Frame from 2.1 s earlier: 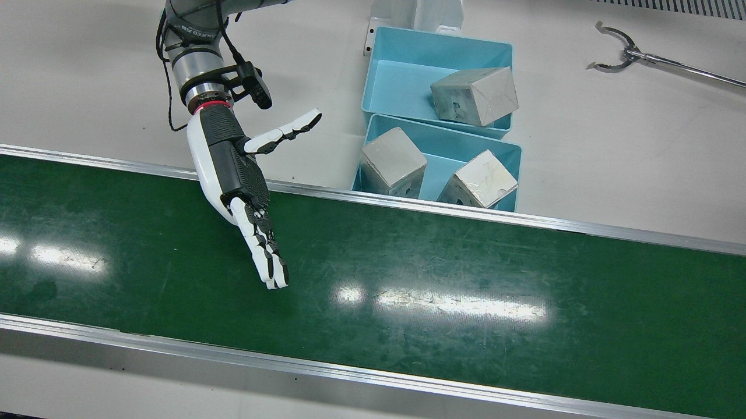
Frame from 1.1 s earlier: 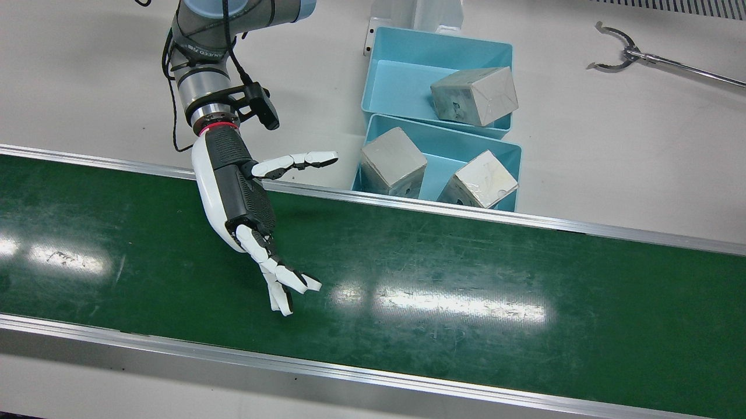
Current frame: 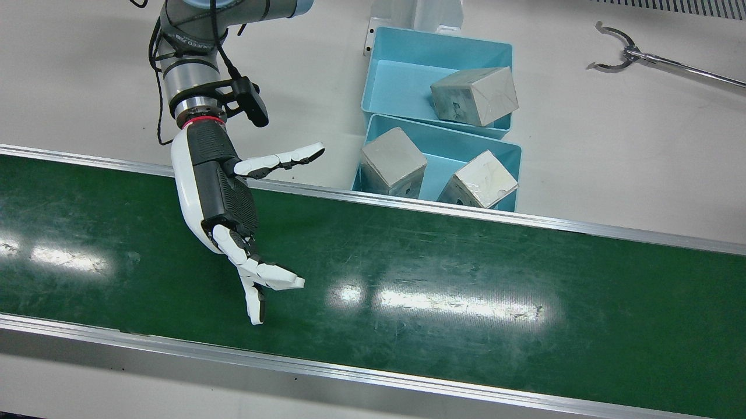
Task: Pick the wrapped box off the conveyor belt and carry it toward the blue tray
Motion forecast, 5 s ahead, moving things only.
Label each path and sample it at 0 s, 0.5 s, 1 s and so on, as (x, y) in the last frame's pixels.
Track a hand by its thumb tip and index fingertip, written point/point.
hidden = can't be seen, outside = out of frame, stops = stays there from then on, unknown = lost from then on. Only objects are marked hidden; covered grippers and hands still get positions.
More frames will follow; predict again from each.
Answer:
plastic-wrapped white box: hidden hidden hidden hidden (745, 341) (745, 337) (740, 333) (729, 328) (706, 324) (677, 320) (651, 316)
white and black five-fingered robot hand: (323, 148)/(294, 280) (313, 150)/(275, 285) (304, 152)/(257, 289) (300, 164)/(259, 315) (298, 176)/(263, 341) (307, 175)/(276, 337) (312, 174)/(281, 338) (313, 173)/(280, 342) (316, 181)/(284, 339) (319, 193)/(289, 333) (319, 192)/(287, 335)

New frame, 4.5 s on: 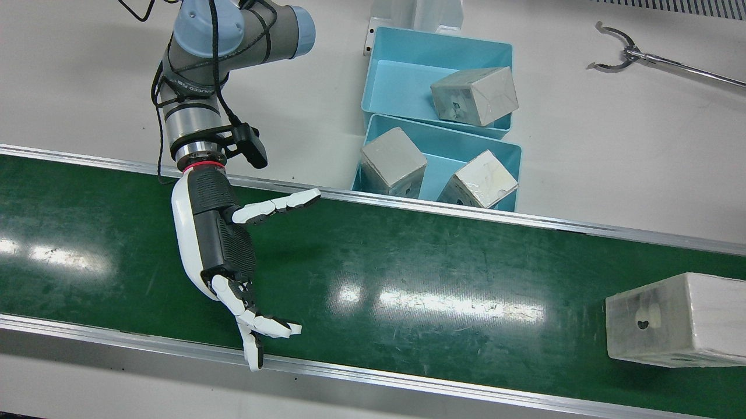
plastic-wrapped white box: (678, 320) (652, 316) (625, 312) (598, 308) (570, 304) (542, 299) (512, 296) (482, 292) (453, 287) (423, 282) (391, 278)
white and black five-fingered robot hand: (319, 193)/(289, 333) (319, 192)/(287, 335) (319, 192)/(285, 338) (318, 191)/(283, 340) (319, 190)/(285, 339) (319, 190)/(286, 337) (320, 191)/(287, 336) (320, 192)/(287, 336) (323, 189)/(291, 336) (328, 184)/(296, 338) (332, 185)/(299, 339)

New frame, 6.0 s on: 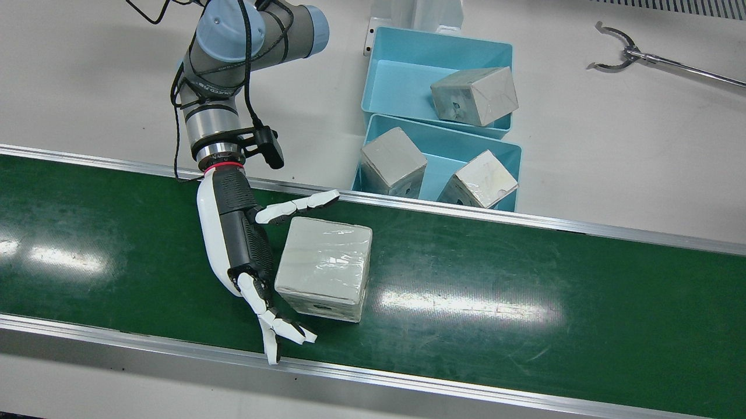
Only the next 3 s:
plastic-wrapped white box: (324, 269) (321, 243) (318, 218) (354, 179) (428, 128) (445, 107) (450, 94)
white and black five-fingered robot hand: (338, 194)/(303, 340) (335, 180)/(301, 311) (332, 166)/(299, 283) (365, 134)/(334, 242) (433, 82)/(406, 189) (431, 75)/(423, 162) (417, 77)/(427, 144)

